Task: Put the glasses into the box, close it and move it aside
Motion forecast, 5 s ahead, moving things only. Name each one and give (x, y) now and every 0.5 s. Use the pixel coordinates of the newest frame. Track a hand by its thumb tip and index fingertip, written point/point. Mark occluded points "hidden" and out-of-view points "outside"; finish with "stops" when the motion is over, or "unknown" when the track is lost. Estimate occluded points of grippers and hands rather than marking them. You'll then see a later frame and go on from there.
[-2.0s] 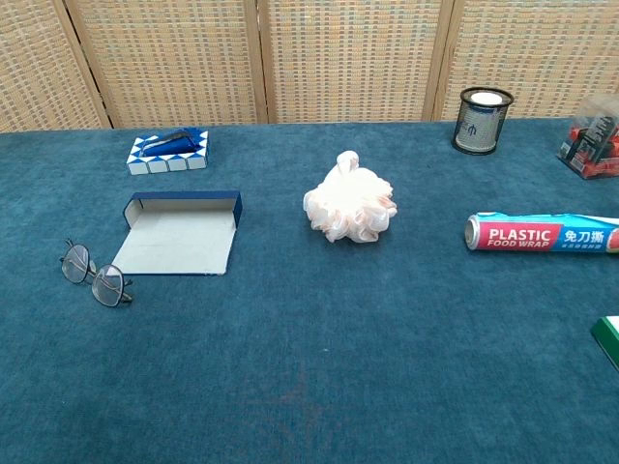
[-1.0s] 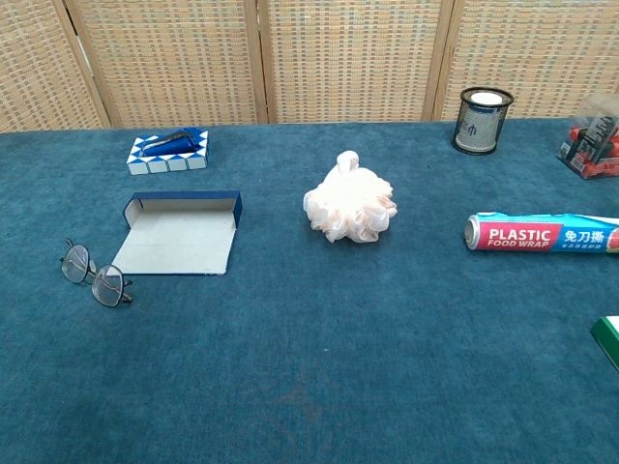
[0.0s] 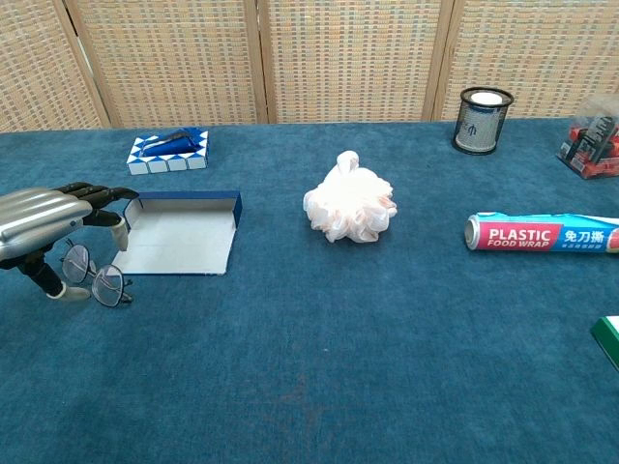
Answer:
round wire-frame glasses: (95, 275) (98, 273) (98, 270) (98, 266) (99, 261) (120, 230) (167, 215) (181, 214) (185, 215) (188, 219) (188, 219)
five-fingered robot hand: (88, 294)/(123, 248) (95, 292)/(117, 267) (93, 286)/(107, 268) (89, 274)/(94, 268) (91, 258)/(96, 253) (115, 226)/(119, 222) (160, 211)/(163, 205) (176, 212)/(179, 207) (181, 213)/(183, 206) (182, 208)/(189, 200) (168, 223)/(198, 145)

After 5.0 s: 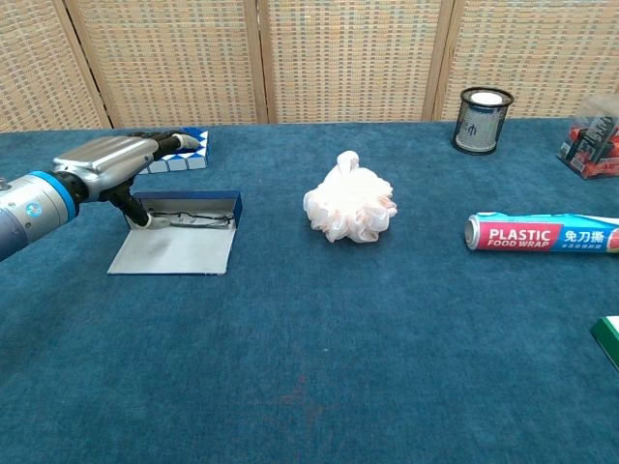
dark blue glasses box: (178, 232) (178, 232) (178, 232) (178, 232) (178, 232) (178, 232) (178, 232) (178, 231) (178, 225) (180, 216) (183, 211)
five-fingered robot hand: (168, 223)/(198, 145) (184, 225)/(218, 138) (203, 220)/(235, 135) (205, 213)/(234, 130) (180, 237)/(211, 173) (153, 266)/(179, 215) (156, 276)/(181, 227) (160, 276)/(183, 234) (160, 266)/(182, 237) (160, 246)/(181, 229) (166, 225)/(180, 211)

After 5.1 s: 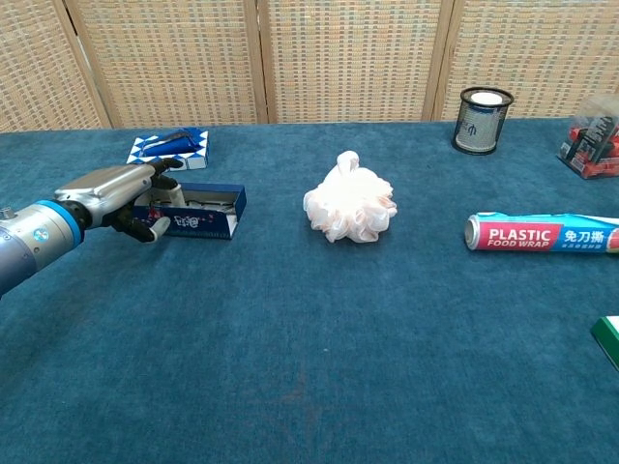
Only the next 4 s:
round wire-frame glasses: (190, 209) (179, 228) (133, 255) (108, 276) (123, 277) hidden hidden hidden hidden
dark blue glasses box: (184, 210) (173, 226) (134, 249) (107, 269) (121, 270) (124, 271) (125, 273) (127, 270) (131, 266)
five-fingered robot hand: (167, 220)/(180, 208) (153, 228)/(163, 217) (100, 238)/(114, 229) (85, 247)/(101, 235) (108, 250)/(123, 240) (109, 241)/(143, 186) (102, 274)/(161, 194) (103, 300)/(171, 221) (109, 301)/(175, 216)

